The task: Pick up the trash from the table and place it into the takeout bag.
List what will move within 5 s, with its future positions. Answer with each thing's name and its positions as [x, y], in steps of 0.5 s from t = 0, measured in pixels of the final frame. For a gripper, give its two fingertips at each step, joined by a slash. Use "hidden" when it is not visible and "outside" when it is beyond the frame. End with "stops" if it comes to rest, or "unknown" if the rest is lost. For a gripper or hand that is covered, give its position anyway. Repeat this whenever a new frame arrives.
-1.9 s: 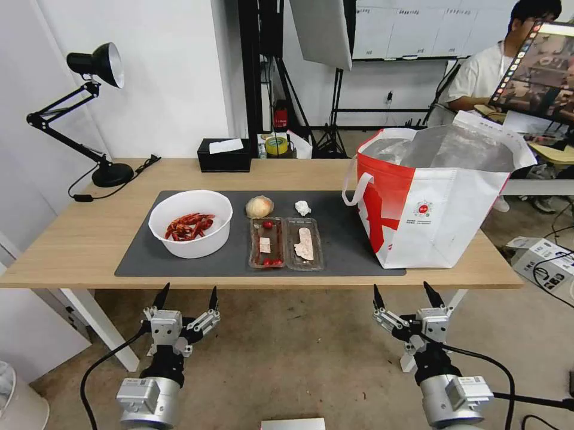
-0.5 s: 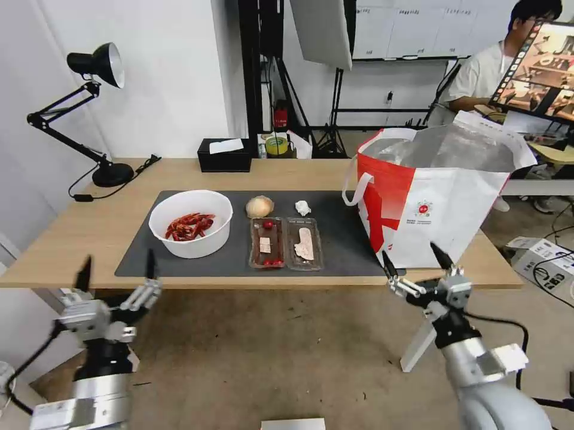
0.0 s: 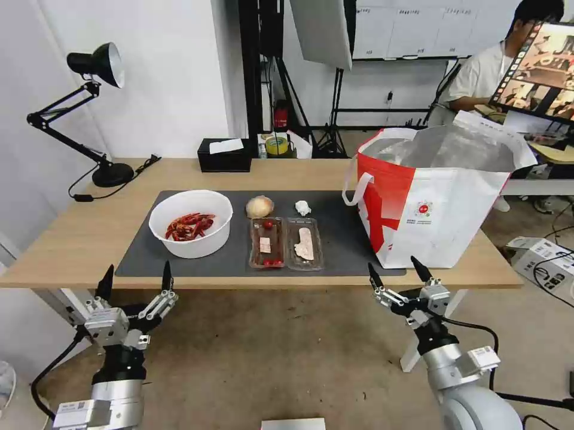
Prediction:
robot's left gripper: [110, 269]/[168, 263] [134, 284]/[186, 280] [138, 283]/[189, 281] [137, 287]/[188, 286] [134, 289]/[184, 287] [131, 293]/[181, 291] [129, 293]/[179, 290] [130, 293]/[180, 291] [127, 297]/[177, 295] [126, 301]/[175, 298] [122, 298]/[171, 296]
robot's right gripper: [413, 258]/[371, 265] [379, 282]/[353, 271] [342, 278]/[344, 248] [333, 279]/[335, 245] [321, 279]/[318, 247] [313, 271]/[309, 239] [306, 274]/[307, 242] [316, 277]/[312, 244] [312, 272]/[307, 240] [309, 275]/[303, 243] [302, 274]/[296, 241]

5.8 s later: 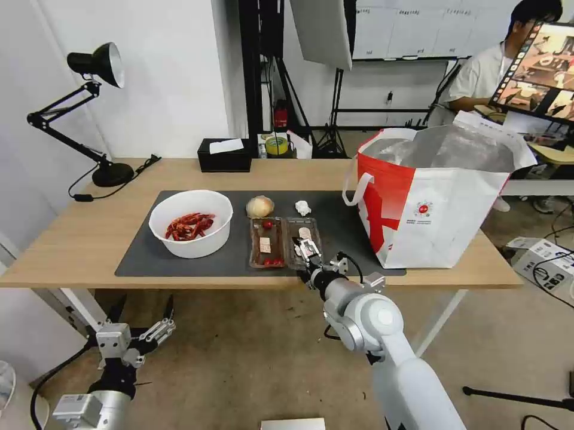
clear plastic clamshell food box: [286, 243] [286, 242] [286, 241] [285, 238] [278, 234] [270, 237] [267, 240] stops
robot's left gripper: [124, 298]/[173, 297] [123, 299]/[172, 297] [122, 299]/[171, 297] [121, 299]/[170, 297] [120, 298]/[169, 295] [119, 296]/[169, 293] [119, 292]/[169, 289] [119, 285]/[169, 283] [119, 281]/[169, 279] [121, 279]/[171, 278] [123, 278]/[173, 277]
robot's right gripper: [299, 272]/[293, 240] [298, 269]/[292, 236] [296, 263]/[290, 232] [299, 256]/[291, 225] [300, 246]/[292, 215] [276, 244]/[266, 213] [277, 235]/[262, 207] [290, 190]/[269, 196] [266, 209]/[262, 212] [261, 215]/[261, 215] [259, 222]/[259, 222]

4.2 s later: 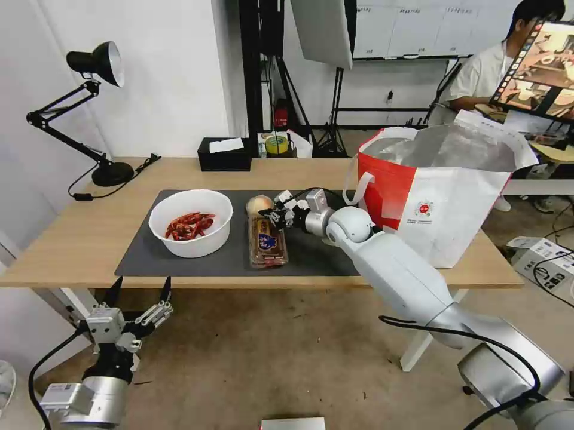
robot's left gripper: [120, 281]/[170, 279] [121, 279]/[171, 278] [134, 274]/[182, 274] [176, 257]/[208, 251] [206, 261]/[227, 247] [218, 256]/[238, 241] [229, 258]/[249, 244] [234, 261]/[255, 247] [239, 264]/[261, 251] stops
robot's right gripper: [261, 213]/[261, 213] [260, 216]/[260, 216] [263, 223]/[263, 223] [259, 223]/[259, 223] [257, 224]/[257, 224] [259, 225]/[259, 225] [260, 223]/[260, 223] [258, 218]/[258, 218] [255, 219]/[255, 219] [254, 226]/[254, 226] [257, 228]/[257, 228]

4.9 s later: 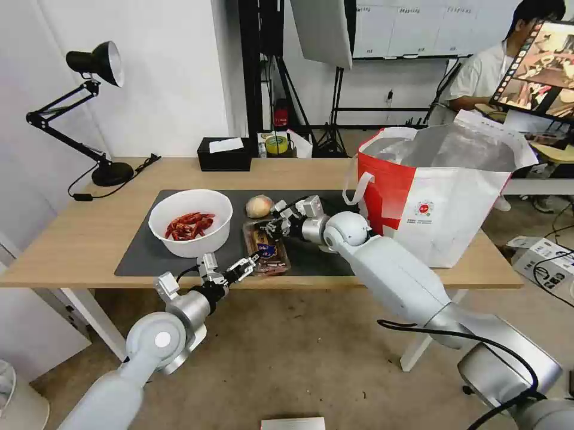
clear plastic clamshell food box: [265, 248] [265, 248] [265, 248] [265, 248] [263, 248] [261, 247] [265, 244] [265, 221] [270, 176] [319, 121] [370, 95]
robot's left gripper: [241, 264]/[263, 251] [246, 268]/[268, 255] [249, 265]/[269, 252] [253, 263]/[265, 255] [258, 260]/[258, 260] [255, 258]/[255, 258] [258, 254]/[259, 254] [257, 233]/[258, 232] [261, 187]/[261, 187] [298, 128]/[298, 128] [365, 106]/[366, 106]
robot's right gripper: [257, 228]/[257, 228] [256, 228]/[256, 228] [257, 229]/[257, 229] [258, 229]/[258, 229] [259, 228]/[258, 228] [262, 203]/[262, 203] [308, 210]/[295, 215] [356, 243]/[323, 252] [389, 287]/[350, 294] [392, 313]/[352, 320] [384, 318]/[345, 326]

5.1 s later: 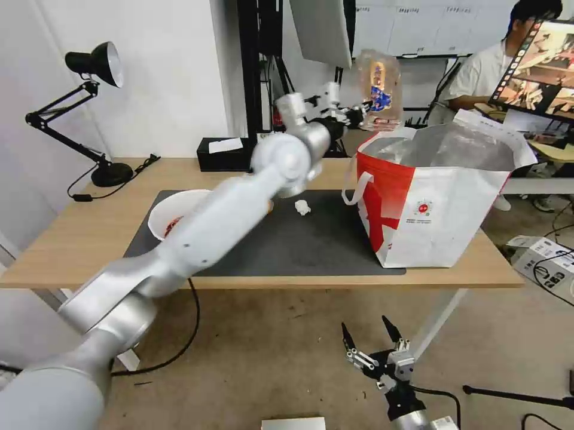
clear plastic clamshell food box: [379, 91] [404, 117] [419, 140] hidden hidden hidden hidden hidden hidden hidden hidden
robot's left gripper: [372, 103]/[372, 103] [395, 128]/[396, 129] [403, 131]/[415, 132] [370, 113]/[407, 115] [254, 139]/[291, 150] [165, 187]/[207, 200] [129, 263]/[174, 271] [134, 295]/[177, 300] [135, 297]/[178, 301] [140, 291]/[182, 296] [148, 290]/[190, 296]
robot's right gripper: [383, 319]/[344, 326] [386, 315]/[347, 322] [388, 315]/[350, 321] [388, 305]/[348, 312] [383, 298]/[343, 307] [378, 298]/[338, 308] [402, 305]/[360, 312] [405, 304]/[363, 310] [402, 303]/[362, 310] [368, 256]/[330, 270] [329, 226]/[294, 243]

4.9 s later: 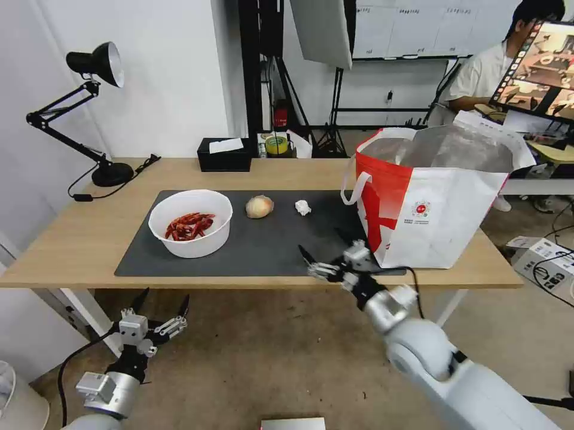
robot's right gripper: [336, 230]/[301, 248] [324, 220]/[288, 227] [323, 197]/[287, 197] [315, 197]/[281, 195] [316, 197]/[284, 196] [312, 199]/[281, 200] [316, 198]/[286, 199] [316, 200]/[286, 201] [318, 205]/[289, 206] [310, 206]/[294, 207] [299, 207]/[298, 207]

